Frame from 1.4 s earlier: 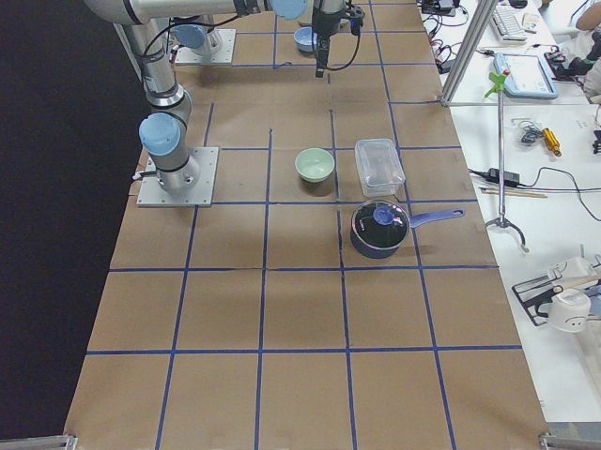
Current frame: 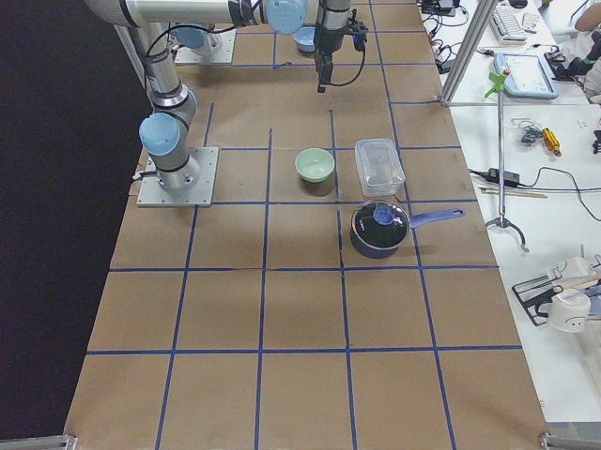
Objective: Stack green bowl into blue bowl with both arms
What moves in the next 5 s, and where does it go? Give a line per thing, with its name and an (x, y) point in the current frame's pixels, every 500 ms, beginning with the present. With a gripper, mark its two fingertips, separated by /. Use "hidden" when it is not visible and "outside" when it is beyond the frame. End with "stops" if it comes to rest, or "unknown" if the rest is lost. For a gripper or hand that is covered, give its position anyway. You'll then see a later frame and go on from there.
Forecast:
green bowl: (315, 165) (315, 165) (315, 165) (315, 165) (315, 165) (315, 165) (317, 159) (322, 143) (327, 127) (329, 119) (329, 112)
blue bowl: (309, 38) (309, 38) (309, 38) (309, 38) (309, 38) (311, 38) (313, 38) hidden hidden hidden (329, 94)
right gripper: (320, 92)/(323, 88) (318, 121)/(321, 116) (316, 149)/(318, 145) (313, 168)/(316, 163) (310, 179)/(313, 174) (310, 184)/(311, 180) (314, 176)/(315, 174) (321, 160)/(322, 157) (329, 144)/(330, 141) (330, 136)/(331, 133) (331, 129)/(332, 126)
left gripper: outside outside (312, 18)/(313, 14) (311, 26)/(312, 22) (308, 40)/(310, 36) (309, 47)/(310, 44) (313, 54)/(314, 51) (317, 72)/(318, 69) (322, 91)/(323, 88) (323, 83)/(323, 80) (323, 74)/(324, 70)

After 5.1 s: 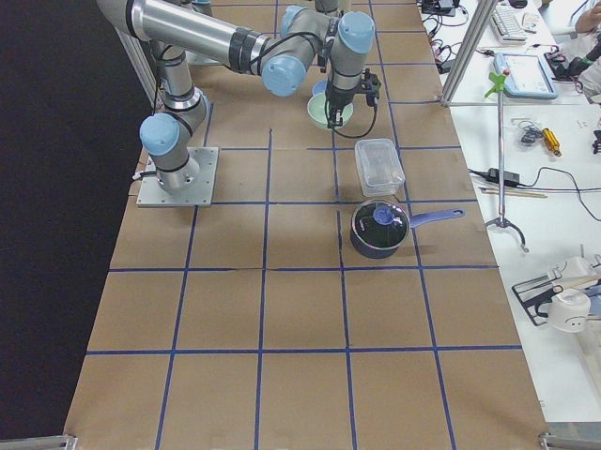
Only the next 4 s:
green bowl: (330, 111) (335, 91) (340, 75) (341, 69) (336, 78) (331, 88) stops
right gripper: (332, 127)/(332, 125) (335, 107)/(336, 104) (338, 88)/(339, 85) (338, 81)/(339, 78) (335, 89)/(336, 86) (332, 96)/(333, 93) (330, 91)/(331, 88) (328, 82)/(330, 78) (326, 75)/(329, 71)

